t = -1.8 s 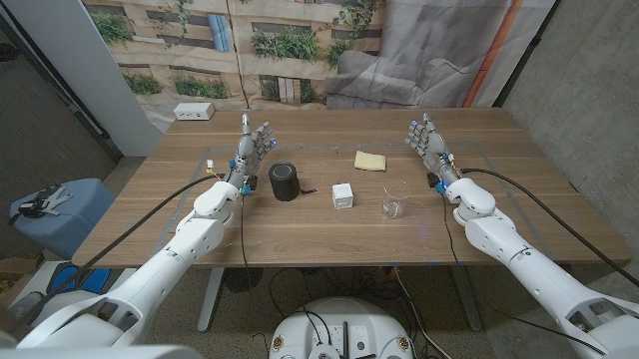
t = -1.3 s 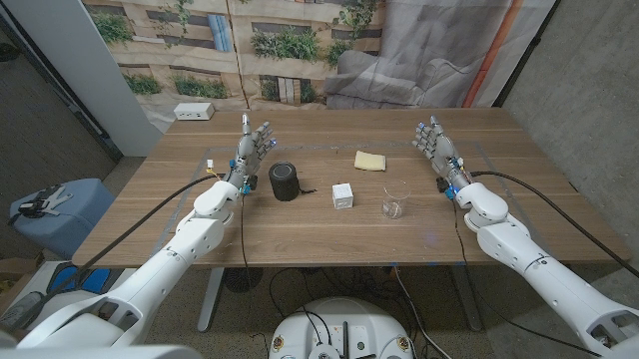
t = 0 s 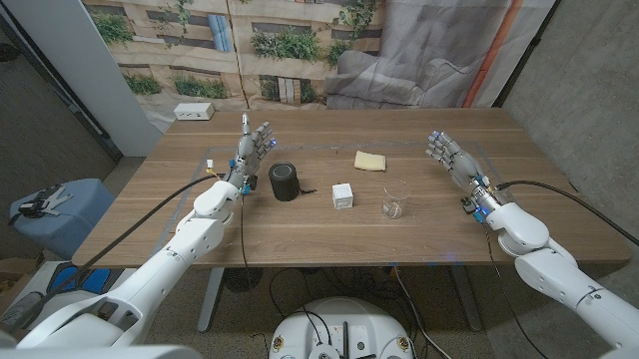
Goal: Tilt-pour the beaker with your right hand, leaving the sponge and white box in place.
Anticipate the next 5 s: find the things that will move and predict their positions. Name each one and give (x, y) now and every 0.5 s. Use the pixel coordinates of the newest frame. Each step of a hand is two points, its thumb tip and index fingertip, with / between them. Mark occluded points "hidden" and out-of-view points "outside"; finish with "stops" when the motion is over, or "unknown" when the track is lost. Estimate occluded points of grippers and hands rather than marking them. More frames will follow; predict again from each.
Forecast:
right robot hand: (442, 133)/(434, 133) (436, 149)/(435, 140) (432, 165)/(432, 146) (424, 179)/(422, 154) (416, 191)/(417, 161) (406, 204)/(409, 170) (399, 210)/(403, 174) (394, 212)/(399, 176) (390, 213)/(396, 176) (387, 212)/(393, 176) (386, 209)/(390, 178)

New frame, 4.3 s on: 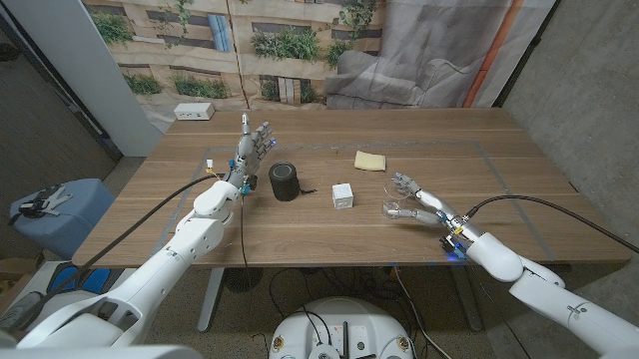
clear glass beaker: (395, 200) (395, 200) (395, 200) (395, 199) (396, 199) (396, 198) (397, 196) (399, 192) (402, 185) (406, 177) (411, 168)
right robot hand: (387, 212)/(394, 176) (386, 210)/(392, 177) (385, 208)/(389, 179) (384, 206)/(386, 181) (385, 205)/(386, 181) (385, 204)/(386, 182) (386, 200)/(386, 182) (388, 195)/(389, 179) (391, 187)/(392, 172) (395, 180)/(397, 164) (399, 173)/(402, 156)

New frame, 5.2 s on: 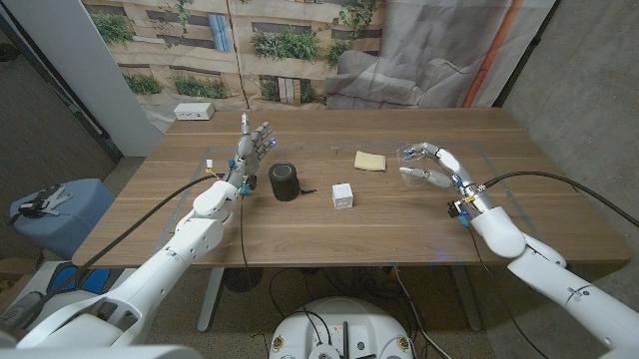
clear glass beaker: (412, 165) (415, 162) (418, 160) (420, 160) (423, 160) (426, 161) (432, 165) (437, 168) (442, 171) (446, 174) (446, 175)
right robot hand: (400, 170)/(404, 153) (403, 168)/(406, 150) (405, 167)/(408, 149) (408, 167)/(408, 149) (411, 171)/(410, 152) (415, 174)/(412, 154) (421, 178)/(417, 158) (428, 183)/(421, 164) (434, 188)/(425, 170) (439, 192)/(428, 175) (439, 193)/(429, 175)

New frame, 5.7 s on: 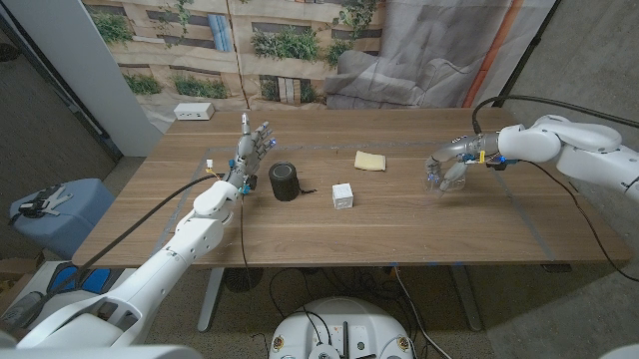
clear glass beaker: (445, 177) (440, 173) (435, 170) (432, 167) (430, 165) (428, 164) (425, 165) (422, 166) (418, 170) (414, 175) (411, 179)
right robot hand: (439, 194)/(429, 177) (432, 189)/(425, 170) (425, 183)/(422, 164) (420, 177)/(419, 159) (418, 171)/(418, 156) (416, 166)/(417, 154) (413, 167)/(415, 154) (410, 169)/(413, 154) (405, 174)/(410, 158) (402, 179)/(407, 163) (399, 183)/(405, 168)

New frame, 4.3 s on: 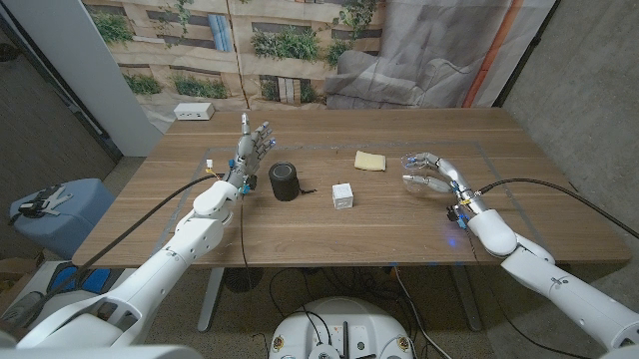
right robot hand: (402, 177)/(407, 161) (400, 182)/(406, 166) (399, 184)/(405, 168) (401, 185)/(406, 169) (403, 185)/(408, 167) (404, 184)/(408, 163) (404, 184)/(408, 162) (405, 183)/(409, 159) (405, 182)/(411, 155) (405, 181)/(412, 151) (413, 169)/(420, 144)

